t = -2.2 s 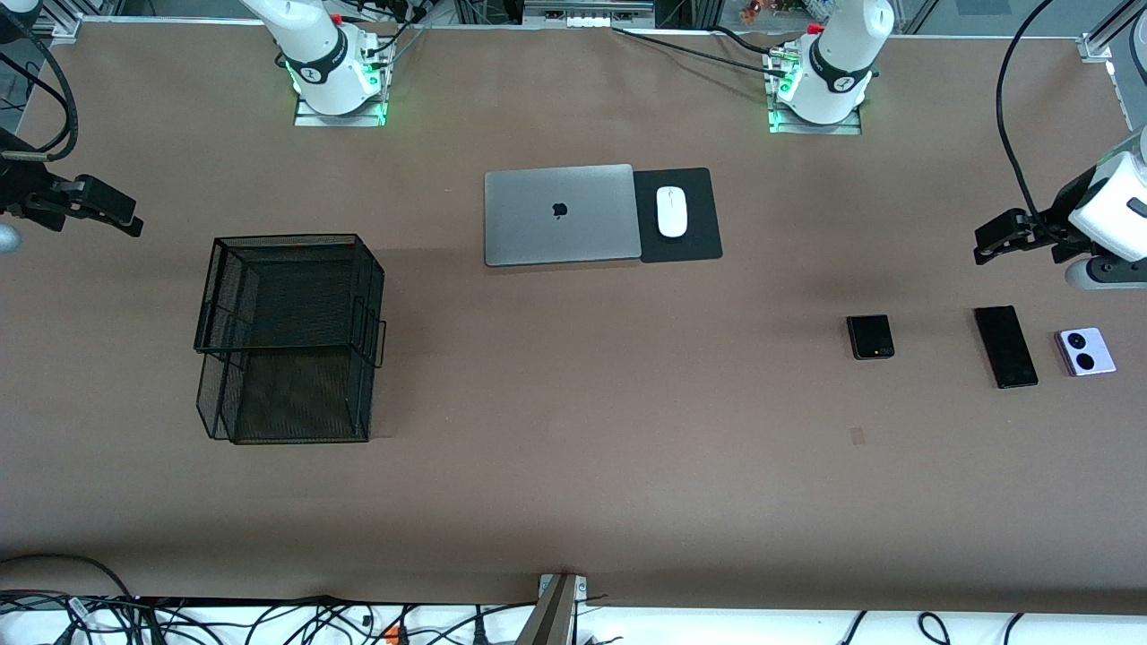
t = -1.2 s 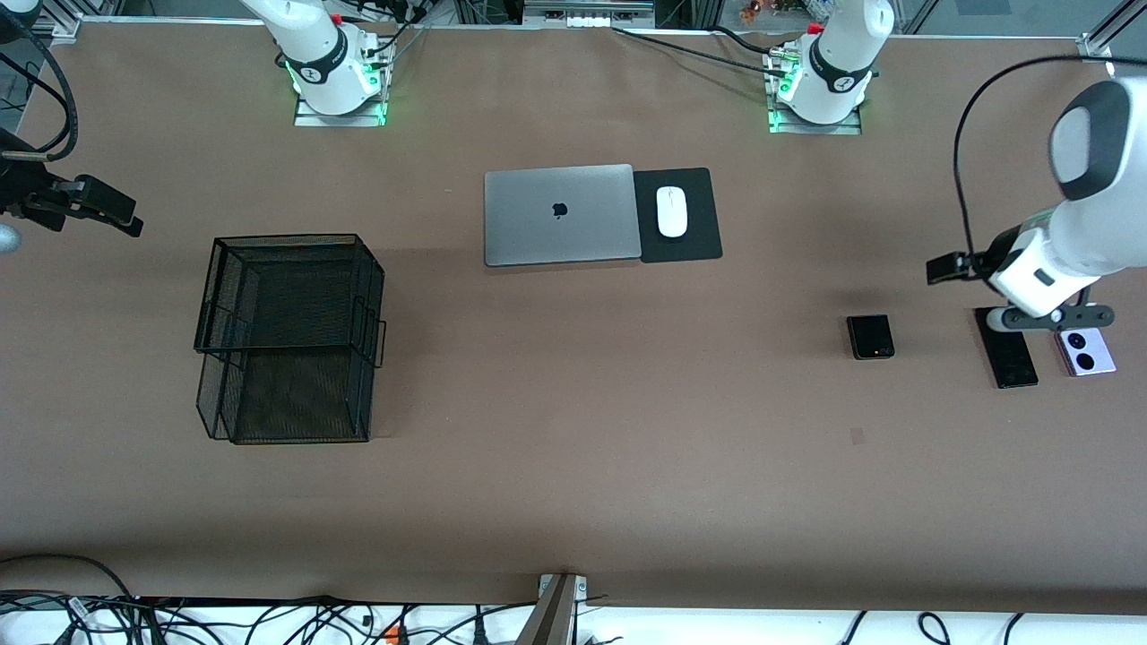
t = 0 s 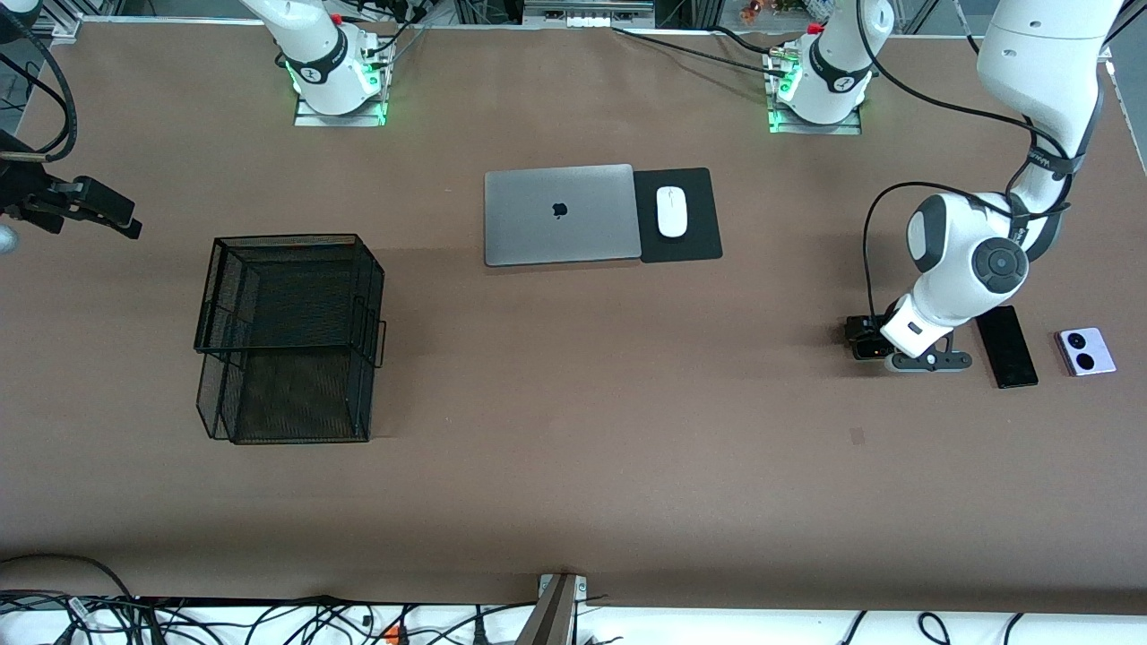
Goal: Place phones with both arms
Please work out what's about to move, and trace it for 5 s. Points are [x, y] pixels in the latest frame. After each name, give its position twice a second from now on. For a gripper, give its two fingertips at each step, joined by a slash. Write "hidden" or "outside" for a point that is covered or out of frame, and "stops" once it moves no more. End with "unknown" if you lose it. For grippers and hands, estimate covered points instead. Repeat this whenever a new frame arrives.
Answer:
small square black phone: [869, 337] [870, 337] [873, 338] [870, 343] [801, 351] hidden [597, 331] stops
robot's left gripper: [851, 341]/[897, 340] [844, 335]/[888, 334] [850, 338]/[887, 337] [854, 340]/[896, 342] [752, 345]/[795, 352] [615, 325]/[654, 329] [580, 331]/[618, 332] [568, 330]/[613, 331] [654, 329]/[706, 320] [840, 333]/[894, 311] [958, 338]/[1015, 324]
robot's right gripper: [63, 227]/[135, 233] [63, 227]/[135, 233] [63, 228]/[135, 233] [63, 228]/[135, 233] [64, 228]/[135, 233] [64, 228]/[135, 233] [65, 228]/[136, 234] [75, 232]/[146, 237] [131, 255]/[198, 260] [303, 275]/[366, 282] [480, 273]/[539, 275]

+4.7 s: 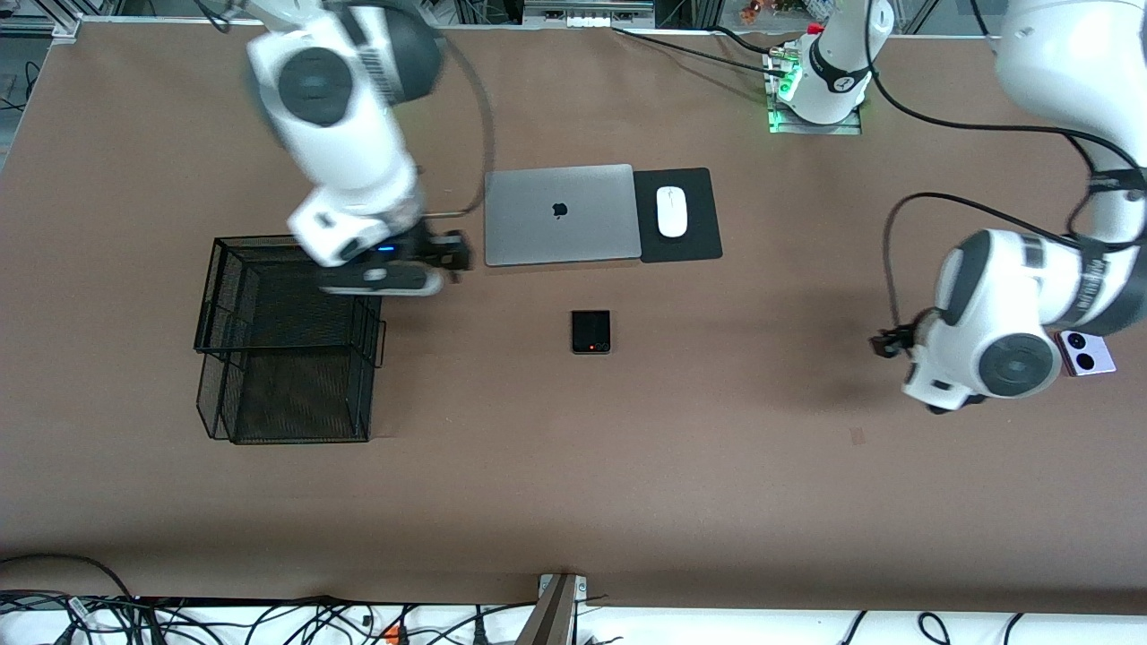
small square black phone: [590, 331] [590, 331] [590, 331] [590, 331] [590, 331] [590, 331] [591, 331] [591, 331] [545, 315] [498, 301] hidden
long black smartphone: hidden [1005, 346] [1005, 346] [1005, 346] [1005, 346] [1005, 346] [1006, 346] [1009, 349] [982, 335] [932, 322] [759, 330]
robot's left gripper: [889, 333]/[943, 311] [997, 342]/[1055, 335] [1015, 354]/[1070, 355] [997, 351]/[1046, 352] [986, 349]/[1032, 352] [987, 348]/[1032, 350] [987, 350]/[1022, 351] [989, 353]/[1025, 354] [992, 332]/[1031, 332] [913, 324]/[958, 327] [737, 333]/[781, 335]
robot's right gripper: [395, 277]/[457, 279] [535, 273]/[591, 276] [578, 277]/[630, 278] [569, 305]/[618, 307] [566, 326]/[612, 328] [567, 331]/[613, 331] [572, 332]/[610, 333] [571, 331]/[610, 332] [556, 299]/[601, 303] [455, 293]/[506, 297] [294, 299]/[345, 299]

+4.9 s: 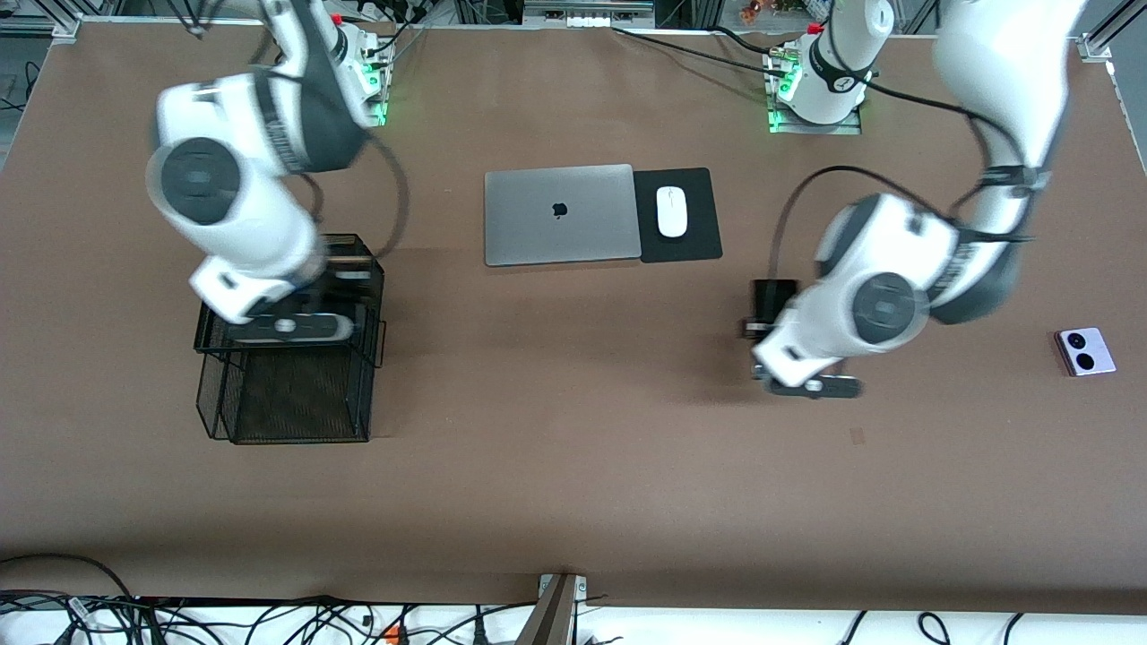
long black smartphone: [774, 330] [635, 337] [588, 339] stops
robot's left gripper: [757, 332]/[801, 334] [610, 340]/[649, 339] [568, 342]/[604, 341] [559, 341]/[603, 341] [662, 333]/[713, 324] [788, 326]/[842, 315] [914, 338]/[972, 331] [1015, 348]/[1076, 343] [1077, 362]/[1138, 365] [1072, 357]/[1125, 360] [1061, 354]/[1108, 355]
robot's right gripper: [311, 300]/[363, 300] [219, 282]/[265, 281] [224, 287]/[267, 288] [217, 291]/[267, 293] [186, 285]/[243, 286] [231, 273]/[294, 278] [420, 280]/[481, 282] [545, 294]/[600, 286] [554, 316]/[604, 309] [555, 331]/[602, 324] [556, 335]/[602, 328]

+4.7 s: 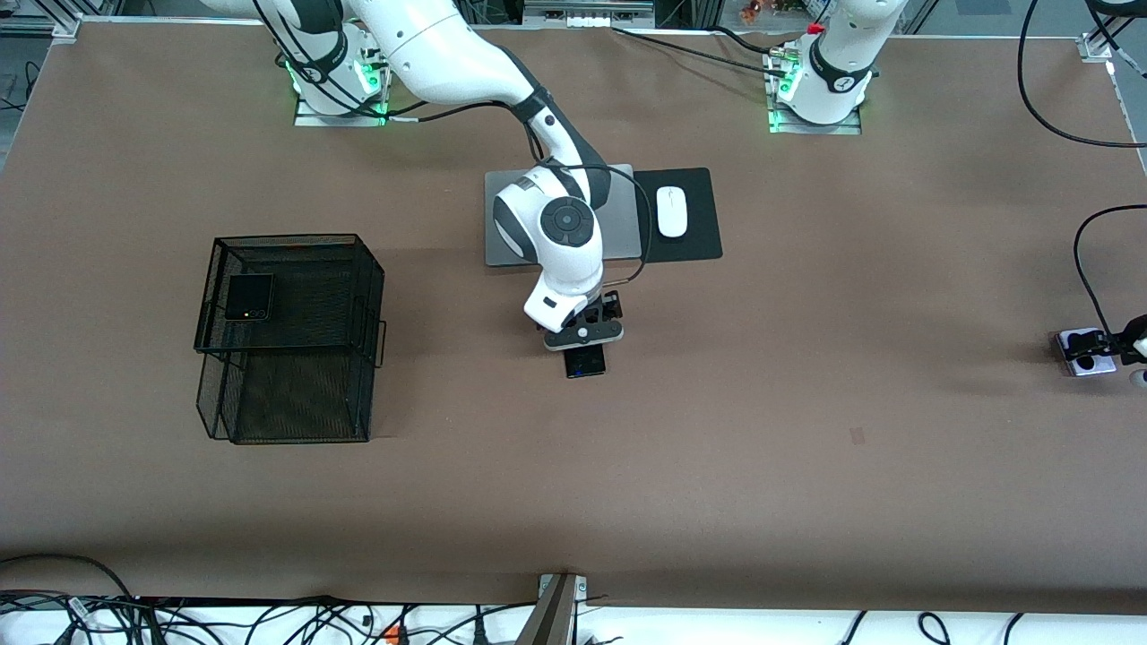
long black smartphone: [581, 335] [581, 335] [583, 335] [587, 334] [561, 329] [487, 317] [413, 306] [345, 293] [303, 281] stops
lilac folded phone: [1086, 351] [1086, 351] [1086, 351] [1087, 351] [1088, 351] [1090, 352] [1092, 353] [1055, 359] [921, 376] [764, 370] [618, 362]
robot's left gripper: [1070, 355]/[1122, 359] [1062, 355]/[1106, 353] [1081, 357]/[1127, 353] [1073, 357]/[1117, 352] [1065, 357]/[1108, 352] [1066, 356]/[1103, 352] [1081, 355]/[1123, 353] [1039, 361]/[1086, 358] [893, 376]/[938, 378] [721, 375]/[761, 376] [589, 361]/[628, 361]
robot's right gripper: [555, 334]/[601, 326] [558, 332]/[603, 325] [559, 332]/[604, 325] [564, 333]/[601, 327] [568, 323]/[607, 318] [554, 303]/[600, 301] [453, 292]/[504, 294] [308, 274]/[356, 277] [284, 267]/[326, 268] [293, 267]/[334, 268] [287, 275]/[332, 278]

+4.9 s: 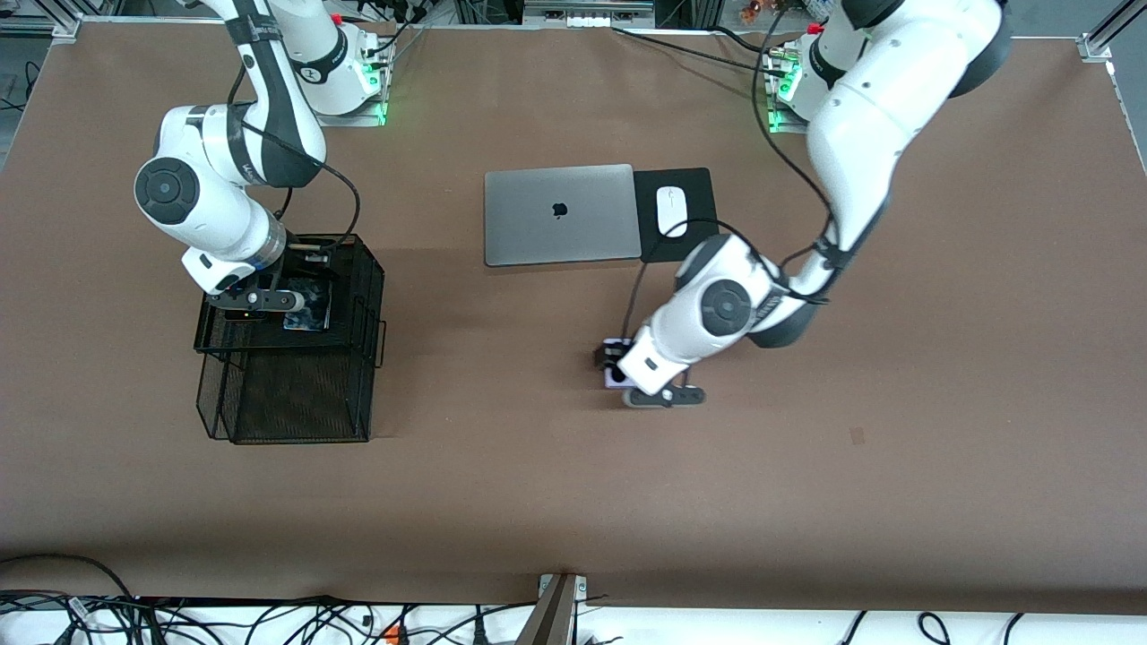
lilac folded phone: [624, 364] [573, 344] [572, 344] [572, 344] [572, 344] [572, 344] [572, 344] [572, 344] [575, 344] [575, 337] [571, 325]
robot's left gripper: [599, 363]/[638, 364] [551, 341]/[591, 344] [574, 345]/[623, 348] [749, 336]/[809, 329] [905, 317]/[980, 325] [1000, 261]/[1075, 270] [974, 234]/[1047, 237] stops
robot's right gripper: [289, 275]/[332, 277] [277, 281]/[329, 283] [257, 281]/[316, 282] [346, 294]/[406, 298] [493, 316]/[549, 319] [544, 329]/[595, 329] [550, 339]/[598, 340] [549, 346]/[595, 347] [550, 345]/[596, 346] [556, 345]/[596, 345] [560, 336]/[601, 336]

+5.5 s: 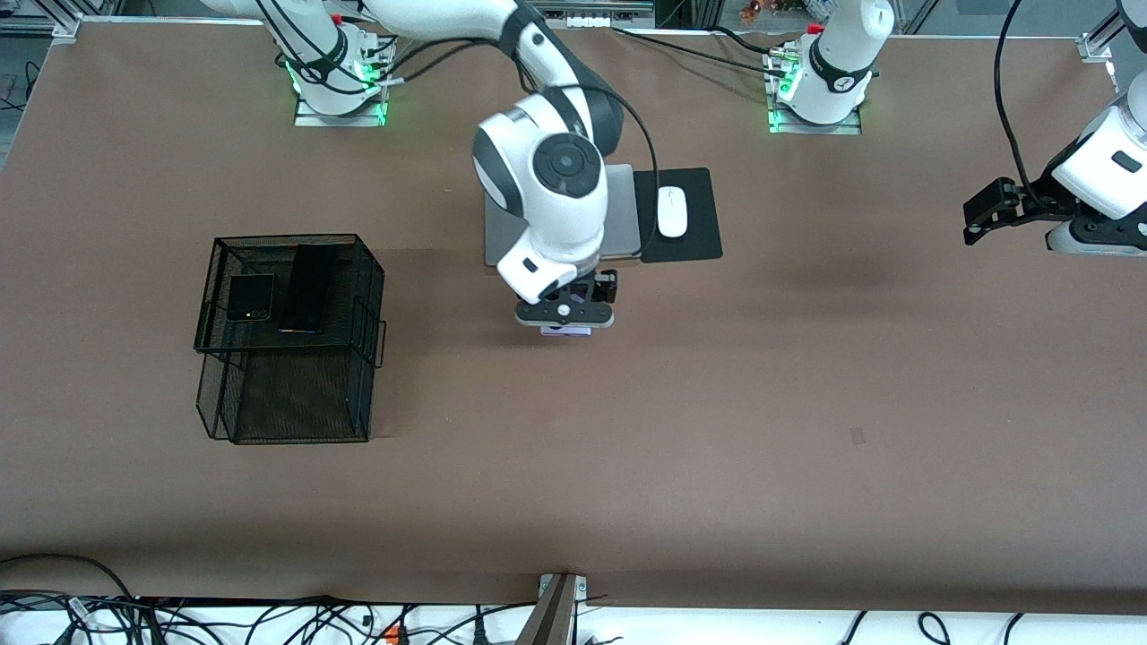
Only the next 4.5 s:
lilac folded phone: [566, 312] [418, 347] [281, 385] [273, 408] [291, 409] [292, 404] stops
robot's right gripper: [538, 306]/[586, 308] [408, 328]/[461, 327] [240, 385]/[293, 378] [252, 412]/[298, 405] [272, 407]/[316, 402] [272, 394]/[317, 391] [241, 374]/[292, 373] [198, 348]/[256, 345] [161, 296]/[232, 293] [102, 241]/[174, 241]

